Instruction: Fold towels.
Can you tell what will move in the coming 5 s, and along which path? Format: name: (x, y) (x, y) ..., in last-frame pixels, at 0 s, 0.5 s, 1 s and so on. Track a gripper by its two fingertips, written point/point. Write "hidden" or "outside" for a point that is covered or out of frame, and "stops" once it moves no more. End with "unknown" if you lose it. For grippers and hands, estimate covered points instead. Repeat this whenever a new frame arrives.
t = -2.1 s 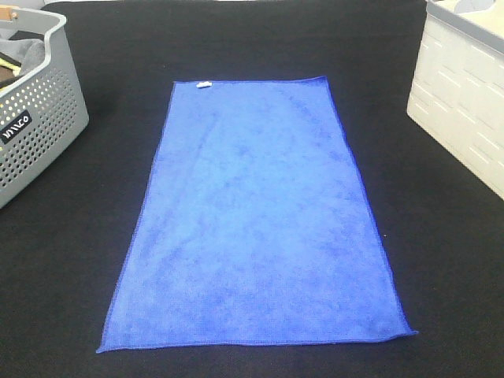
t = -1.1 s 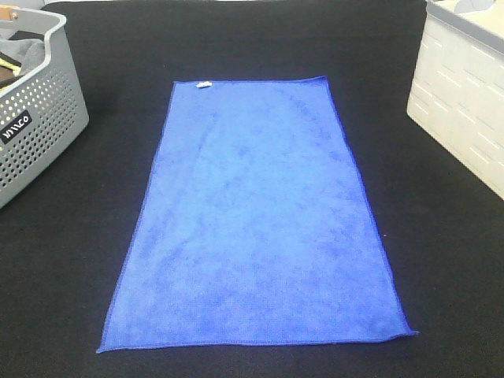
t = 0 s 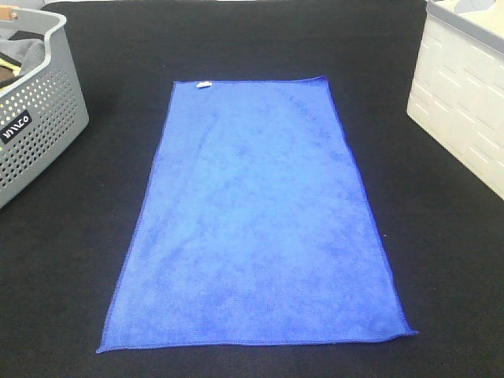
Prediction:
left gripper: outside outside outside outside outside (23, 224)/(28, 245) (104, 259)/(72, 280) (145, 282)/(107, 299) (160, 284)/(135, 295) (156, 285)/(147, 292) (121, 309)/(117, 313)
right gripper: outside outside outside outside outside (490, 268)/(501, 287) (421, 267)/(466, 284) (385, 275)/(431, 292) (359, 288)/(394, 300) (364, 298)/(383, 306) (373, 310)/(381, 313)

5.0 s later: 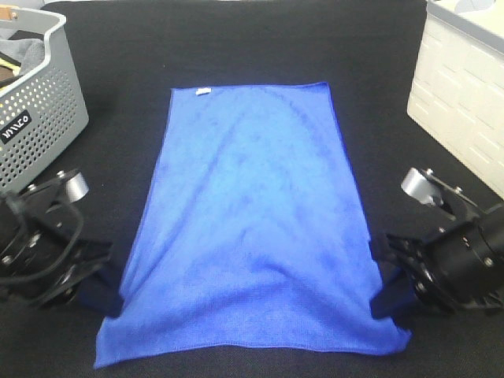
blue towel: (253, 229) (252, 249) (252, 228) (253, 187) (250, 165) (249, 153) stops
left gripper: (121, 309)/(117, 313) (97, 354)/(93, 358) (117, 294)/(113, 299) (155, 185)/(151, 189) (161, 110)/(157, 113) (174, 88)/(169, 91) (182, 84)/(158, 90) (192, 86)/(150, 93) (190, 113)/(146, 122) (178, 142)/(134, 153) (170, 166)/(125, 179)
right gripper: (373, 310)/(381, 313) (397, 348)/(411, 354) (378, 276)/(390, 282) (338, 156)/(345, 159) (323, 111)/(328, 113) (318, 97)/(324, 98) (312, 94)/(335, 98) (309, 95)/(346, 100) (318, 119)/(358, 124) (329, 142)/(368, 148) (335, 156)/(375, 164)

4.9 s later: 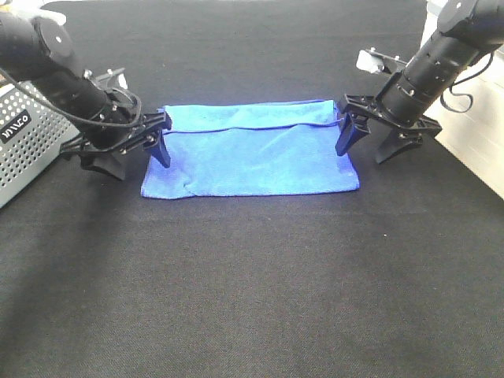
blue towel: (250, 150) (250, 150) (251, 150) (249, 170) (246, 202) (250, 168) (247, 160) (246, 164) stops
left gripper: (169, 166)/(123, 178) (178, 169)/(139, 182) (169, 184)/(163, 183) (150, 212)/(144, 211) (125, 240)/(120, 239) (144, 167)/(140, 165) (152, 145)/(147, 145) (164, 154)/(143, 158) (173, 155)/(131, 164) (173, 159)/(131, 169) (166, 166)/(148, 169)
right gripper: (339, 154)/(378, 162) (317, 164)/(356, 172) (332, 176)/(338, 174) (351, 182)/(357, 180) (368, 225)/(375, 224) (362, 154)/(368, 152) (350, 147)/(356, 147) (338, 152)/(360, 158) (330, 148)/(374, 164) (333, 148)/(378, 164) (335, 149)/(380, 164)

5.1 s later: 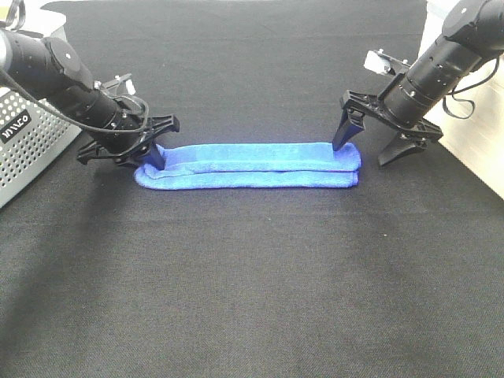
blue towel: (247, 166) (230, 164) (205, 154) (231, 158) (244, 162) (246, 164) stops
left gripper: (162, 169)/(156, 168) (138, 153)/(133, 153) (134, 91)/(126, 92) (214, 120)/(207, 121) (282, 131)/(263, 139) (280, 92)/(249, 106) (225, 58)/(192, 69) (199, 60)/(167, 70) (200, 62)/(166, 72) (195, 71)/(160, 79) (177, 63)/(140, 68)
right gripper: (335, 149)/(380, 164) (335, 149)/(380, 164) (335, 149)/(380, 164) (335, 150)/(381, 166) (333, 151)/(379, 169) (324, 133)/(367, 156) (265, 104)/(304, 135) (223, 106)/(262, 137) (242, 136)/(283, 160) (261, 121)/(302, 144) (285, 95)/(332, 117)

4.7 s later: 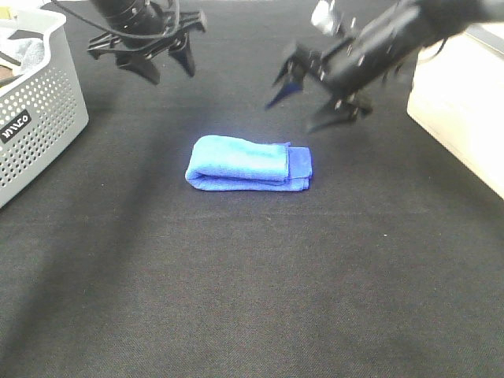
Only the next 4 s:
left gripper: (192, 75)/(157, 83) (170, 57)/(132, 61) outside outside outside outside outside outside outside
right gripper: (267, 106)/(308, 131) (294, 90)/(343, 111) (382, 107)/(426, 133) outside outside outside outside outside outside

